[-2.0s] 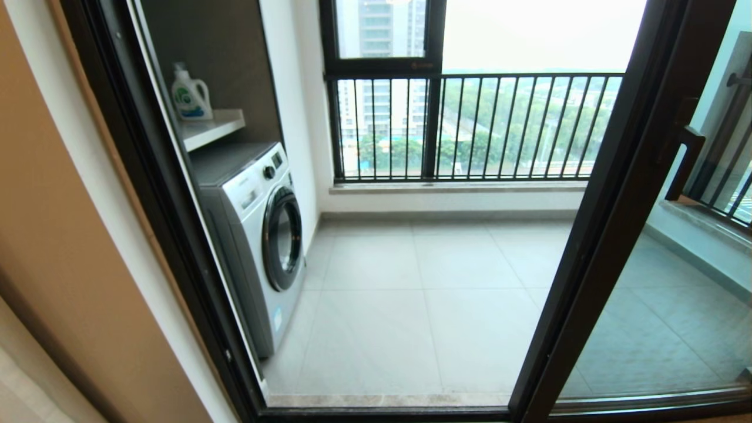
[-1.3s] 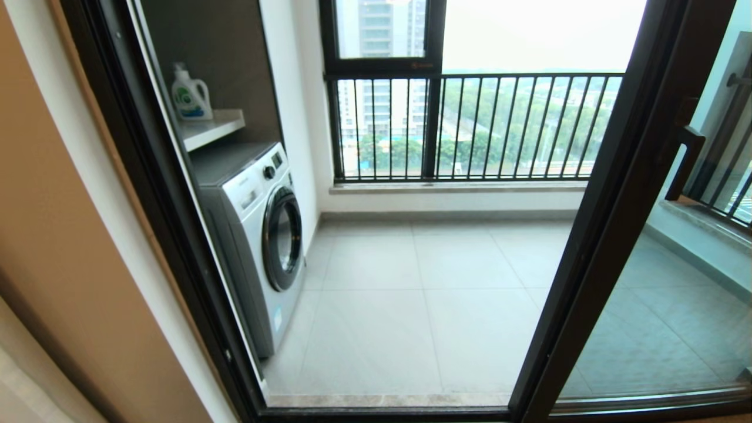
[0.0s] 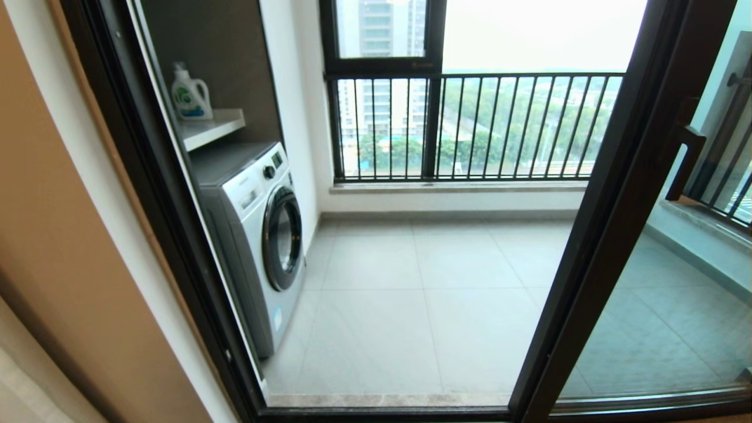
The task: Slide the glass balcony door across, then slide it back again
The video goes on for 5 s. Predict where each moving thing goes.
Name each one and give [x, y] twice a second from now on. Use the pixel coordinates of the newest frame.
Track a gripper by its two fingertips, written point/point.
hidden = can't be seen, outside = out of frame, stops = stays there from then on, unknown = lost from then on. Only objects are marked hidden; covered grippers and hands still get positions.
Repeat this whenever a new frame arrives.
dark-framed sliding glass door: [674, 244] [674, 244] [674, 244] [674, 244] [674, 244] [674, 244] [674, 244] [672, 244] [668, 241] [664, 238] [658, 235]
right gripper: outside outside outside outside [711, 147]/[714, 143] [688, 139]/[691, 134] [687, 139]/[689, 134] [682, 139]/[684, 134] [672, 139]/[675, 134] [663, 139]/[665, 134] [648, 140]/[651, 136]

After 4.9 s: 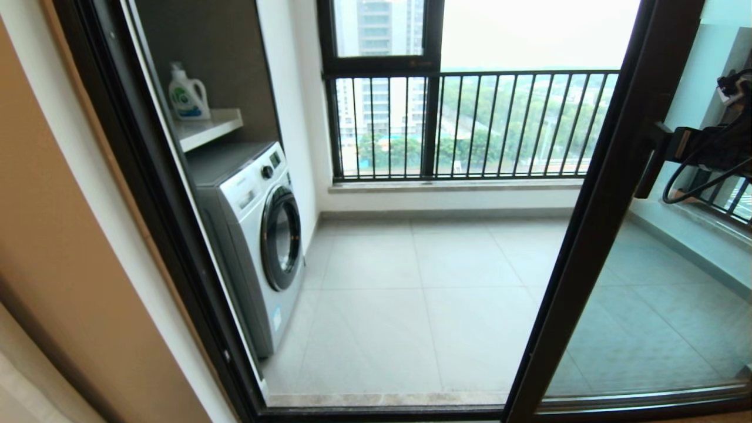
dark-framed sliding glass door: [659, 235] [651, 231] [638, 227] [629, 225] [619, 222] [605, 219] [588, 214] [571, 209] [561, 208] stops
right gripper: [651, 140]/[653, 135] [630, 143]/[633, 139] [604, 146]/[606, 141] [580, 147]/[582, 142] [551, 151]/[554, 146] [515, 158]/[517, 153] [471, 166]/[472, 161] [428, 174]/[430, 169] [421, 179]/[423, 174] [423, 178]/[424, 173] [440, 171]/[442, 166]

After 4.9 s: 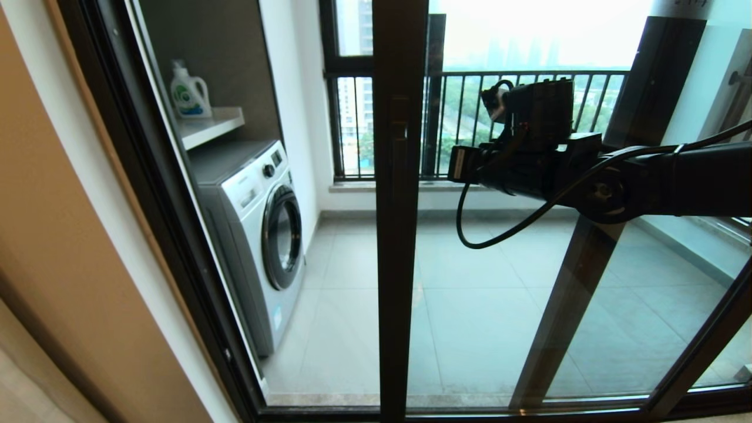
right gripper: [428, 175]/[429, 170] [524, 146]/[526, 140] outside outside outside outside outside outside outside outside outside

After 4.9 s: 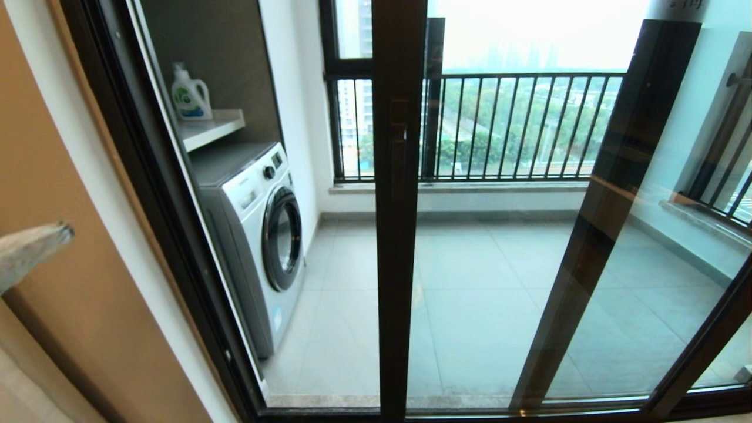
dark-framed sliding glass door: [558, 208] [558, 208] [558, 208] [558, 208] [558, 208] [558, 208] [558, 208] [558, 208] [555, 207] [547, 205] [535, 203]
left gripper: [63, 226]/[72, 234] [243, 192]/[250, 198] [389, 167]/[394, 171] [430, 165]/[436, 167] [434, 165]/[440, 166] [419, 164]/[425, 165] [405, 162]/[411, 163] [402, 162]/[408, 163] [399, 162]/[404, 163] [384, 161]/[390, 163] [362, 161]/[368, 162]

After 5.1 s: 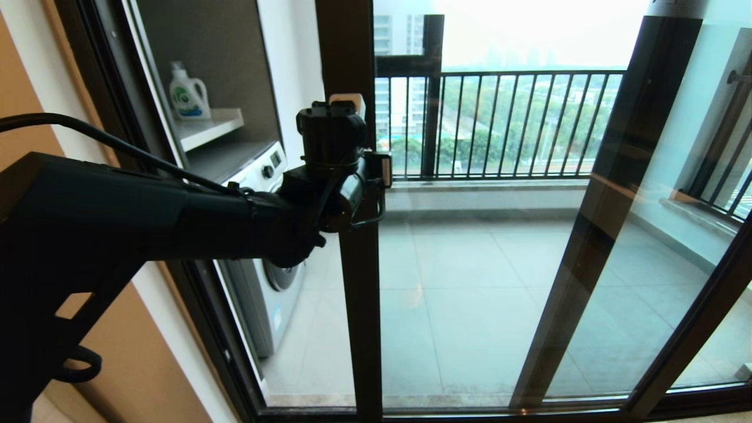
dark-framed sliding glass door: [531, 202] [516, 199] [501, 195] [484, 192] [471, 189] [458, 188] [444, 187] [432, 187] [419, 187] [408, 187] [405, 187]
left gripper: [356, 161]/[362, 162] [330, 154]/[335, 156] [300, 149]/[305, 150] [272, 154]/[278, 155] [251, 153]/[257, 154] [235, 152]/[241, 153] [214, 153]/[220, 154] [192, 153]/[198, 154] [170, 154]/[176, 155] [149, 154]/[155, 155] [145, 155]/[150, 157]

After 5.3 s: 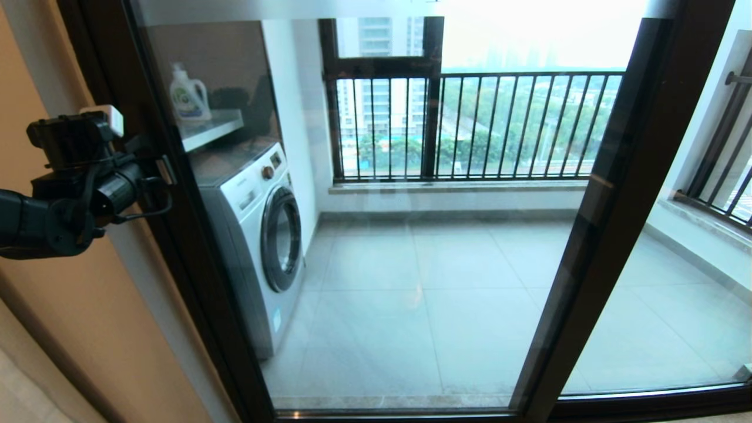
left gripper: [142, 156]/[148, 157] [149, 160]/[155, 162] [151, 168]/[157, 172] [118, 181]/[124, 186] [117, 192]/[123, 196] [137, 192]/[143, 196] [158, 181]/[164, 184] [177, 163]/[183, 167] [176, 166]/[182, 171] [164, 190]/[169, 196] [146, 200]/[152, 206]

